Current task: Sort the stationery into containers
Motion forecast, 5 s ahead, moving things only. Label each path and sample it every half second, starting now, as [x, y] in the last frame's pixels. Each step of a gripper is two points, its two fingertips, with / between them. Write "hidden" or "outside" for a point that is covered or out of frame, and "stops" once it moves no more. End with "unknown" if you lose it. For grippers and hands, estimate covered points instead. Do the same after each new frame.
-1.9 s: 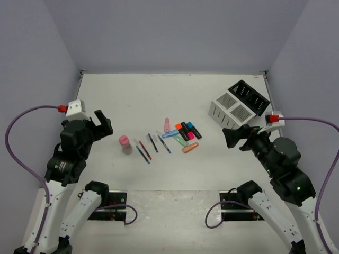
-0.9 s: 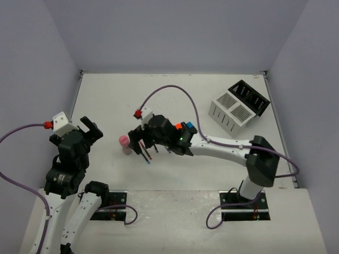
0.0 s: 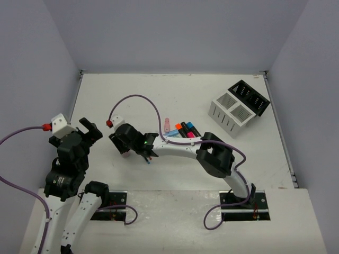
pink-capped bottle: [124, 148] hidden hidden hidden hidden [243, 89] stops
robot's left gripper: [74, 136]/[93, 124] [74, 136]/[94, 124] [77, 135]/[96, 124] [81, 134]/[100, 124] [81, 134]/[101, 124] [83, 133]/[103, 124] [86, 131]/[106, 123] stops
robot's right gripper: [117, 146]/[123, 140] [131, 121]/[139, 115] [235, 68]/[243, 70] [241, 75]/[249, 76] [232, 76]/[248, 79] [190, 112]/[199, 110] [192, 129]/[198, 127] [191, 129]/[195, 128] [197, 106]/[202, 105] [226, 87]/[231, 88] [226, 94]/[231, 94]

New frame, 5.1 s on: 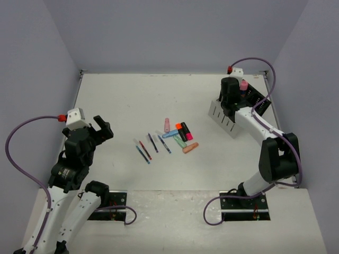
black highlighter with pink cap: [186, 131] [187, 131] [187, 131] [190, 125] [200, 112] hidden [226, 102] hidden [225, 102] stops
robot's right gripper: [226, 94]/[231, 95] [202, 103]/[210, 102] [188, 135]/[193, 133] [185, 132]/[188, 131] [197, 113]/[201, 112] [226, 99]/[231, 99] [226, 100]/[232, 101] [221, 98]/[229, 99] [182, 125]/[189, 123] [176, 128]/[183, 126] [178, 129]/[182, 127]

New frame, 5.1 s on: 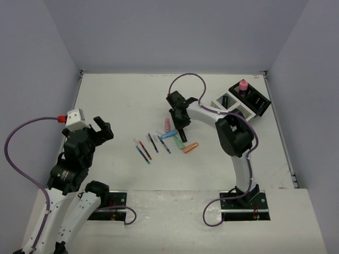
black highlighter with orange cap: [181, 133] hidden hidden hidden hidden hidden [226, 102] stops
translucent pink correction tape: [167, 125] [167, 125] [167, 125] [167, 125] [167, 125] [167, 125] [167, 125] [167, 125] [167, 125] [167, 124] [169, 114]
robot's left gripper: [88, 131]/[108, 124] [88, 131]/[108, 124] [88, 131]/[108, 124] [88, 131]/[109, 124] [88, 131]/[108, 124] [89, 130]/[109, 124] [99, 129]/[119, 124] [157, 119]/[175, 119] [162, 125]/[172, 126] [166, 125]/[167, 125] [168, 116]/[170, 117]
robot's right gripper: [179, 129]/[182, 128] [207, 91]/[212, 91] [230, 86]/[234, 87] [230, 87]/[234, 88] [226, 91]/[235, 93] [205, 98]/[215, 98] [192, 144]/[202, 142] [202, 135]/[212, 137] [201, 140]/[211, 141] [201, 141]/[209, 141] [196, 125]/[205, 126]

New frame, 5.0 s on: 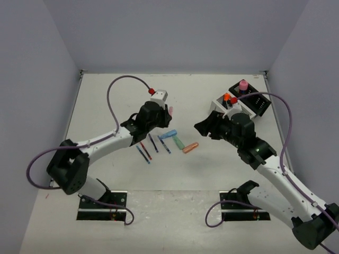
translucent pink correction tape: [169, 114] [178, 116] [184, 116] [192, 112] hidden hidden hidden hidden hidden hidden hidden
translucent orange correction tape: [190, 148] [190, 148] [190, 148] [190, 148] [190, 148] [190, 148] [190, 148] [190, 148] [190, 148] hidden [200, 142]
robot's left gripper: [168, 116]/[170, 117] [178, 118]/[180, 119] [180, 119]/[182, 121] [170, 113]/[184, 121] [147, 128]/[164, 132] [143, 133]/[160, 137] [179, 143]/[191, 153] [191, 146]/[196, 152] [188, 146]/[192, 151] [188, 148]/[190, 151] [195, 143]/[197, 146]
robot's right gripper: [196, 125]/[205, 126] [181, 113]/[188, 114] [180, 115]/[184, 116] [209, 101]/[211, 102] [266, 91]/[268, 92] [257, 90]/[269, 98] [224, 103]/[236, 106] [225, 118]/[236, 121] [223, 122]/[234, 124] [218, 123]/[228, 125] [203, 131]/[211, 132]

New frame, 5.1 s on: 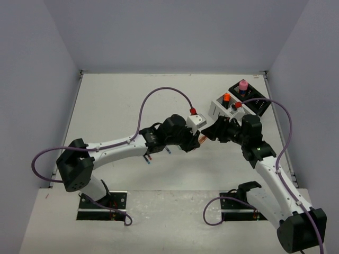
translucent orange correction tape: [200, 142] [202, 142] [208, 136] hidden hidden hidden hidden hidden hidden hidden hidden
translucent green correction tape: [178, 142] [178, 142] [178, 142] hidden hidden hidden [178, 142] hidden hidden [189, 134] [191, 131]
robot's left gripper: [196, 142]/[199, 145] [201, 141]/[203, 143] [195, 133]/[207, 146] [172, 133]/[189, 141] [166, 136]/[184, 142] [172, 135]/[190, 137] [173, 143]/[184, 142] [178, 143]/[182, 143] [181, 145]/[185, 146] [187, 136]/[191, 137] [183, 133]/[197, 141]
robot's right gripper: [202, 131]/[210, 132] [200, 134]/[203, 134] [204, 131]/[205, 131] [261, 94]/[263, 95] [261, 93]/[267, 97] [243, 81]/[257, 90] [226, 107]/[238, 113] [224, 108]/[236, 112] [206, 116]/[219, 118] [188, 132]/[195, 132] [190, 129]/[191, 129]

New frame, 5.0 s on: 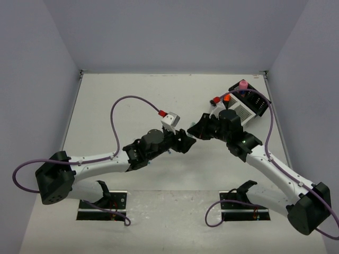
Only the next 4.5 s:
translucent green correction tape: [191, 131] hidden hidden hidden hidden hidden hidden [255, 104] stops
translucent blue correction tape: hidden [169, 134] [169, 134] hidden [168, 135] [171, 136] [173, 138] [178, 138] [187, 132] [195, 127]
robot's left gripper: [185, 134]/[195, 139] [167, 139]/[184, 144] [161, 144]/[178, 149] [164, 130]/[181, 135] [166, 127]/[175, 131] [172, 132]/[176, 134] [179, 131]/[182, 132] [177, 133]/[181, 133] [188, 127]/[192, 126] [188, 126]/[192, 126]
robot's right gripper: [189, 130]/[190, 130] [250, 97]/[251, 98] [260, 95]/[267, 100] [247, 86]/[262, 98] [223, 115]/[239, 120] [223, 118]/[239, 121] [220, 122]/[236, 125] [198, 140]/[210, 140] [183, 141]/[191, 140] [187, 133]/[187, 133]

